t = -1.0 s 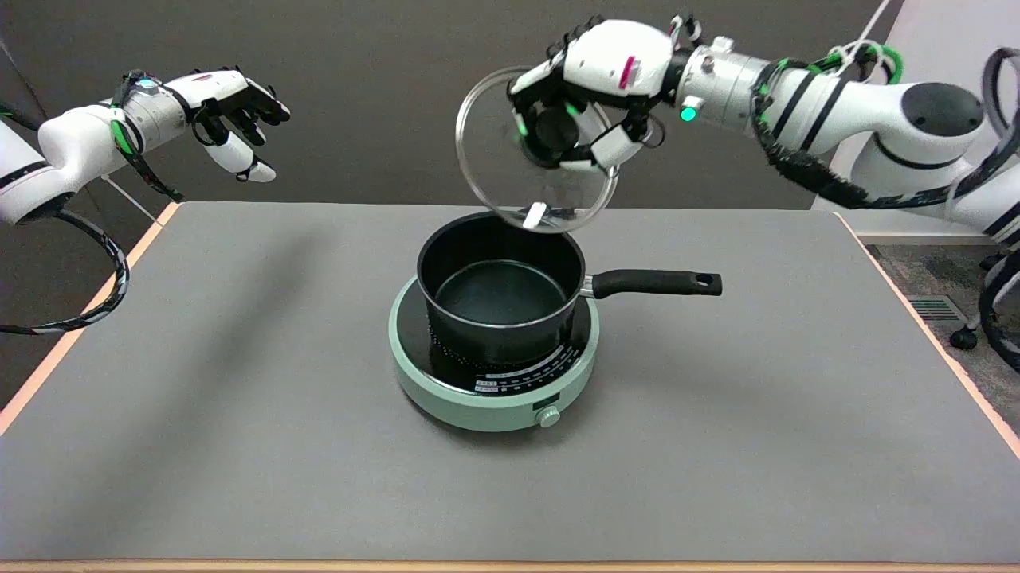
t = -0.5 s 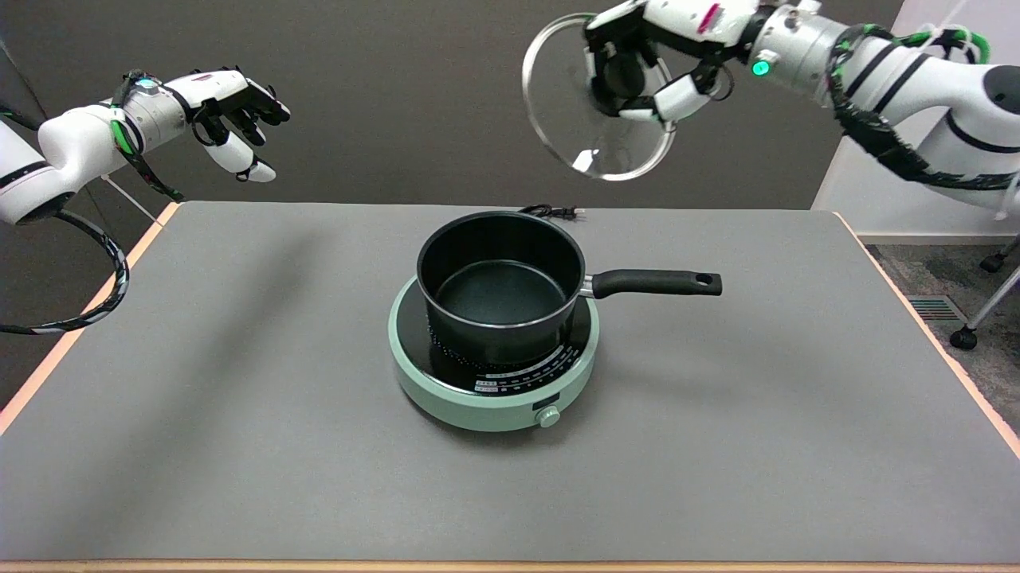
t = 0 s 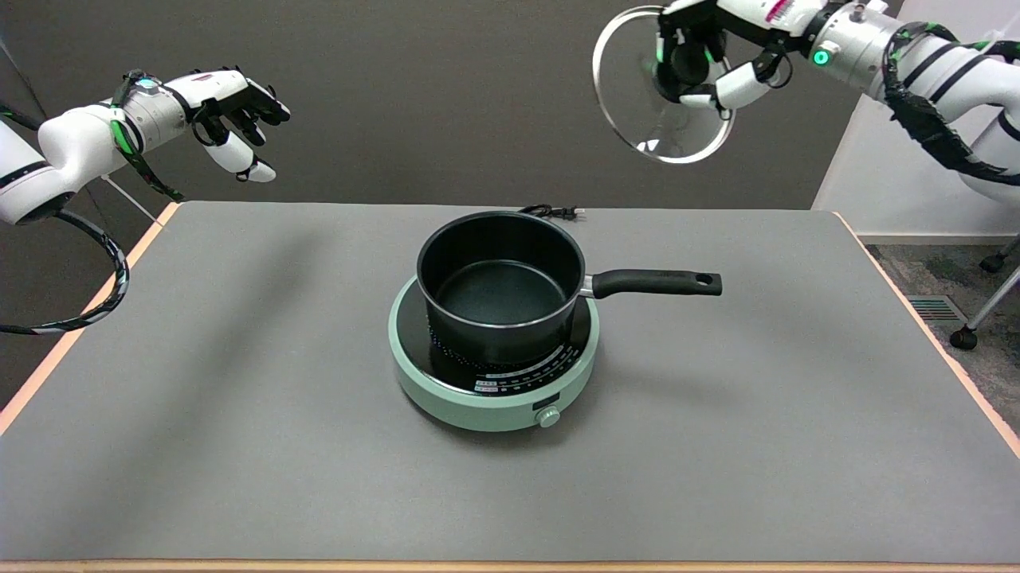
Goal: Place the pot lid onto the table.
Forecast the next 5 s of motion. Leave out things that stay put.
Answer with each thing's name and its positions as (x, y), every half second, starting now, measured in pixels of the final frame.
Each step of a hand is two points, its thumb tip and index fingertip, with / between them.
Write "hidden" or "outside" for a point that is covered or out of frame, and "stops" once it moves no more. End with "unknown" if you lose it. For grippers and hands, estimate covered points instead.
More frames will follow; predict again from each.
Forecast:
glass pot lid with black knob: (665, 84) (710, 126) (736, 180) (748, 225) (757, 269) (765, 297) (776, 312) (802, 304) (827, 296) stops
right robot hand: (685, 99)/(663, 76) (727, 138)/(707, 115) (752, 189)/(732, 168) (765, 233)/(742, 213) (776, 272)/(750, 253) (784, 299)/(756, 281) (794, 314)/(765, 294) (818, 306)/(790, 286) (841, 298)/(814, 277) (846, 302)/(818, 283) (841, 298)/(810, 277)

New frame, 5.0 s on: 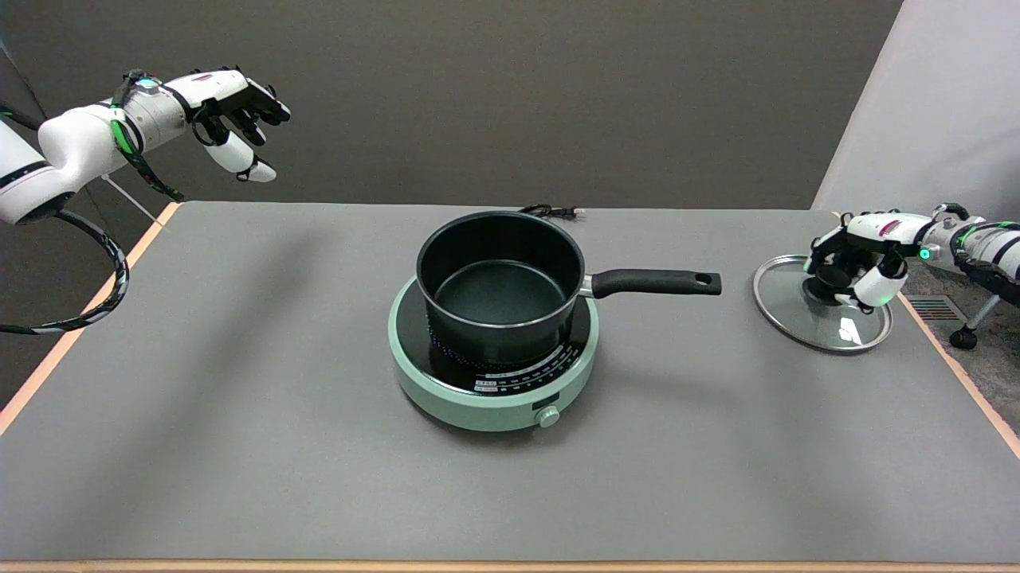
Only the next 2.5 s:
right robot hand: (841, 298)/(810, 277) (816, 283)/(800, 210) (790, 196)/(795, 140) (813, 110)/(792, 90) (839, 71)/(788, 78) (835, 64)/(779, 72)

